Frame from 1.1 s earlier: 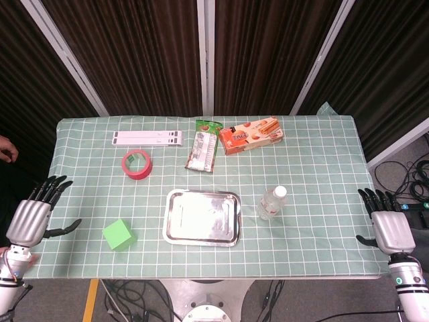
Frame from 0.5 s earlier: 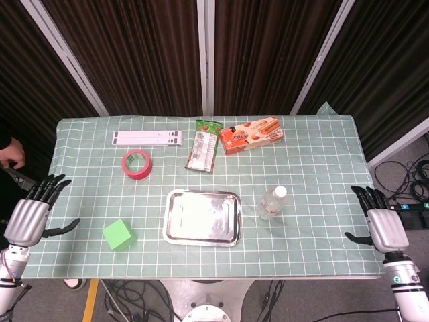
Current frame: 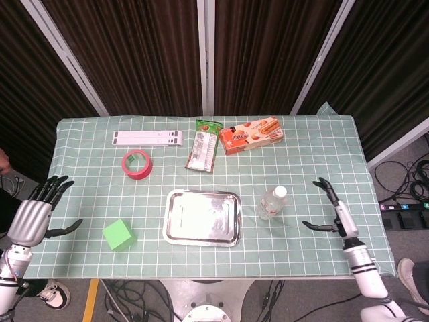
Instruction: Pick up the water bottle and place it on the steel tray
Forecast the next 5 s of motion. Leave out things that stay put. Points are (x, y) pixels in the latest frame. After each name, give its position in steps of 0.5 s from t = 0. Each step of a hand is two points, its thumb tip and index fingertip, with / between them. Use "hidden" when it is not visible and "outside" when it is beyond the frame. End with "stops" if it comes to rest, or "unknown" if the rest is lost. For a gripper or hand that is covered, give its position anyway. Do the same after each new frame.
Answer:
clear water bottle: (271, 203) (270, 203) (270, 203) (268, 194) (264, 186) (271, 182) (277, 182) (258, 187) (245, 195) (243, 195) (216, 204)
left robot hand: (82, 220)/(74, 181) (75, 218)/(66, 180) (73, 219)/(64, 180) (75, 219)/(66, 180) (76, 218)/(66, 180) (77, 218)/(68, 180) (77, 218)/(68, 180) (77, 219)/(68, 181) (76, 220)/(67, 181) (74, 220)/(64, 182) (70, 221)/(60, 183)
right robot hand: (302, 222)/(313, 182) (261, 222)/(265, 182) (254, 215)/(256, 194) (252, 205)/(254, 187) (244, 196)/(248, 177) (250, 194)/(255, 175) (258, 194)/(263, 177) (241, 198)/(244, 182) (230, 207)/(233, 189) (228, 207)/(230, 190) (201, 216)/(203, 199)

